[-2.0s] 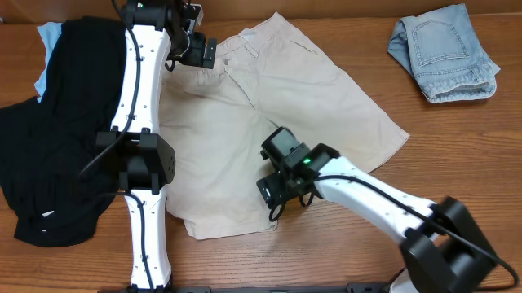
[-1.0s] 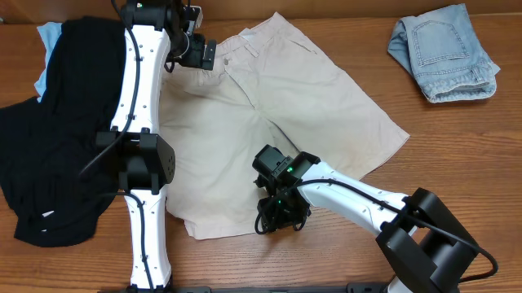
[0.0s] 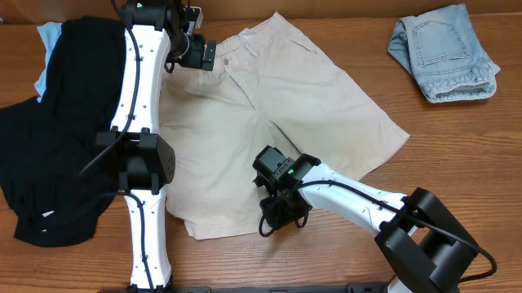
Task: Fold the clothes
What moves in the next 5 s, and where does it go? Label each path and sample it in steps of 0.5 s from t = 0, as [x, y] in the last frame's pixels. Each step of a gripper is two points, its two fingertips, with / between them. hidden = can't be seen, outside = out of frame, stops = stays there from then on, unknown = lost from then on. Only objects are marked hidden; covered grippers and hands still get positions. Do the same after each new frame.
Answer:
beige shorts: [263, 129] [265, 129] [278, 119] [294, 122] [309, 125] [318, 127] [303, 127] [268, 126] [260, 126] [258, 127] [266, 122]
robot's left gripper: [177, 61]/[213, 64] [177, 61]/[213, 65] [177, 62]/[213, 65] [180, 66]/[216, 69] [228, 78]/[256, 91] [245, 98]/[251, 101] [220, 103]/[220, 103] [183, 116]/[184, 116] [155, 126]/[183, 125] [147, 116]/[183, 114] [139, 85]/[179, 82]
robot's right gripper: [271, 224]/[282, 219] [286, 222]/[286, 222] [364, 183]/[365, 183] [428, 168]/[438, 182] [397, 129]/[420, 149] [392, 132]/[418, 151] [378, 128]/[406, 144] [336, 131]/[363, 144] [327, 162]/[354, 173] [310, 199]/[315, 200] [346, 174]/[349, 175]

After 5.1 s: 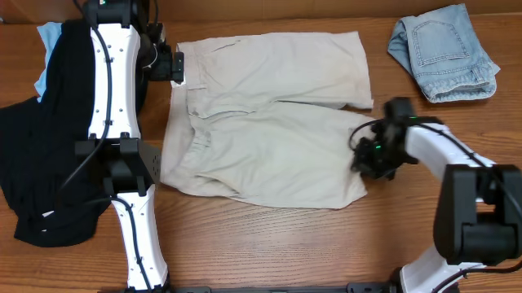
beige shorts: [268, 121] [273, 120] [273, 120] [273, 120] [273, 120] [273, 120] [273, 120] [273, 120] [274, 119] [275, 117] [280, 116]
robot's left gripper: [140, 85]/[180, 82] [125, 70]/[170, 67] [106, 72]/[164, 67] [138, 163]/[173, 144] [162, 201]/[184, 179] [171, 194]/[190, 174] [181, 181]/[182, 180] [182, 181]/[183, 180] [182, 181]/[182, 181] [181, 181]/[182, 180] [162, 128]/[162, 128]
robot's right gripper: [354, 168]/[357, 170] [364, 144]/[392, 157] [399, 156]/[441, 180] [395, 170]/[431, 201] [379, 181]/[410, 210] [380, 177]/[407, 201] [358, 180]/[384, 204] [338, 186]/[358, 205] [348, 187]/[365, 205] [366, 195]/[367, 196] [388, 156]/[388, 156]

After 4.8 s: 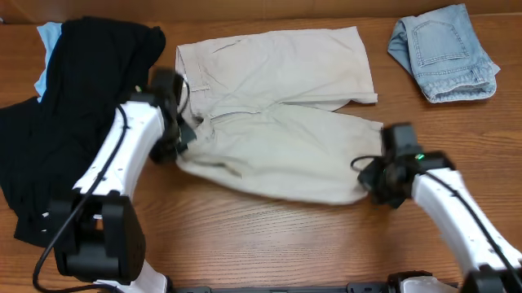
beige shorts: [276, 116] [286, 116] [293, 122] [290, 123] [282, 119] [273, 114] stops
robot's left gripper: [175, 155]/[175, 155] [152, 119]/[152, 119] [148, 121]/[148, 121] [153, 126]/[154, 126] [170, 107]/[170, 107] [146, 89]/[178, 66] [166, 92]/[187, 84] [192, 119]/[192, 119] [197, 126]/[197, 126] stops
robot's right gripper: [370, 187]/[370, 187] [414, 147]/[415, 147] [431, 173]/[431, 173] [409, 123]/[410, 123] [385, 102]/[385, 103] [349, 67]/[382, 80] [341, 96]/[365, 104] [334, 118]/[349, 122] [341, 118]/[350, 121] [339, 103]/[348, 107] [341, 50]/[356, 56]

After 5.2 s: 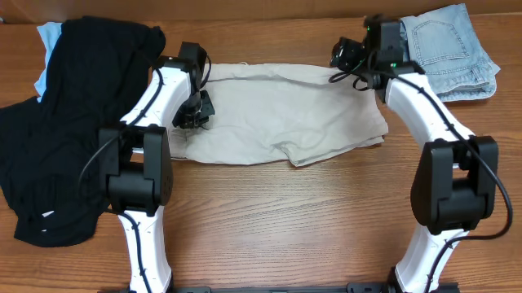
beige shorts: [273, 112] [273, 112] [273, 112] [273, 112] [273, 112] [273, 114] [253, 111] [254, 110] [274, 110] [298, 112] [303, 109]
robot's left gripper: [193, 126]/[199, 124] [162, 117]/[200, 109] [160, 126]/[195, 118] [165, 120]/[199, 111] [168, 128]/[200, 119] [188, 129]/[189, 129] [167, 121]/[169, 120] [170, 89]/[171, 89] [243, 76]/[244, 76] [304, 84]/[306, 84] [296, 78]/[314, 81]
robot's right gripper: [336, 49]/[362, 59] [331, 69]/[366, 79] [330, 72]/[365, 82] [330, 74]/[365, 84] [328, 80]/[362, 90] [330, 82]/[361, 91] [340, 99]/[346, 101] [330, 120]/[330, 120] [329, 122]/[329, 122] [329, 120]/[329, 120] [375, 57]/[389, 67]

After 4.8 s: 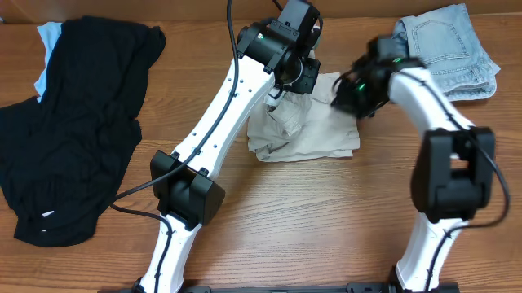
beige shorts: [303, 111] [304, 106] [304, 106] [304, 106] [304, 106] [305, 112] [304, 116] [303, 116] [297, 116] [288, 117] [305, 91]
robot's left gripper: [301, 82]/[306, 83] [289, 64]/[329, 72] [217, 61]/[256, 58] [201, 62]/[240, 58] [202, 62]/[241, 59] stops
robot's right gripper: [335, 102]/[339, 104] [406, 42]/[431, 61] [359, 99]/[387, 116] [336, 127]/[365, 142] [351, 117]/[355, 119] [341, 148]/[342, 148] [332, 142]/[360, 157] [338, 125]/[364, 141] [332, 123]/[352, 134] [325, 130]/[326, 131] [328, 82]/[329, 82]

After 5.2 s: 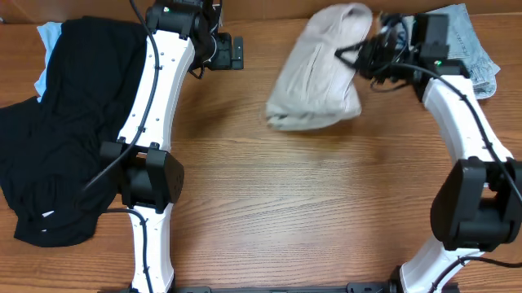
beige shorts: [319, 72] [365, 28] [393, 35] [421, 41] [449, 47] stops
robot's left gripper: [201, 66]/[240, 63] [201, 66]/[240, 63] [201, 58]/[240, 55] [201, 52]/[240, 49] [202, 53]/[240, 50] [211, 64]/[248, 62] stops
robot's right gripper: [340, 51]/[341, 52] outside outside [479, 17]/[478, 19] [477, 68]/[477, 71] [465, 79]/[475, 109] [510, 57]/outside [398, 96]/[442, 104] [395, 94]/[440, 101] [378, 115]/[423, 111] [358, 159]/[400, 147]

